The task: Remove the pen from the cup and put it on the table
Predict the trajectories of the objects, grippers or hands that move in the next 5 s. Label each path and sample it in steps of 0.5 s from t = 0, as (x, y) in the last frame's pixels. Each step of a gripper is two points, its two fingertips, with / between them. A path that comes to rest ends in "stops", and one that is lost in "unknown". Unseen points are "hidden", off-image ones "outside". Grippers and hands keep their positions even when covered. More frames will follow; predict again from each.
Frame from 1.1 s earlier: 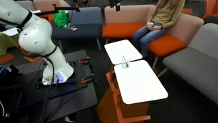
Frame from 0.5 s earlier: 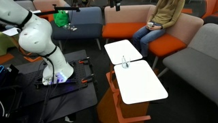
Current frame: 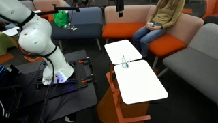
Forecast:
gripper: (121, 16)/(118, 11) (125, 35)/(126, 28) (127, 39)/(132, 32) (129, 47)/(135, 41) (127, 52)/(131, 48) (126, 55)/(129, 53) (128, 56)/(131, 54) (127, 57)/(130, 56) (126, 59)/(128, 58) (126, 60)/(128, 59) (125, 61)/(127, 60)

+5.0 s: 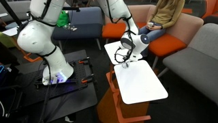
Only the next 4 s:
white pen with black cap: (126, 61) (126, 61) (126, 58) (127, 55) (129, 54) (137, 64) (141, 71) (140, 76) (138, 77)
gripper: (125, 61)/(127, 60) (124, 61)/(127, 59) (125, 60)/(126, 60) (125, 51)/(126, 50) (127, 51)/(129, 50) (136, 61)/(137, 60) (140, 67)/(141, 66) (140, 70)/(145, 69) (138, 61)/(146, 58)

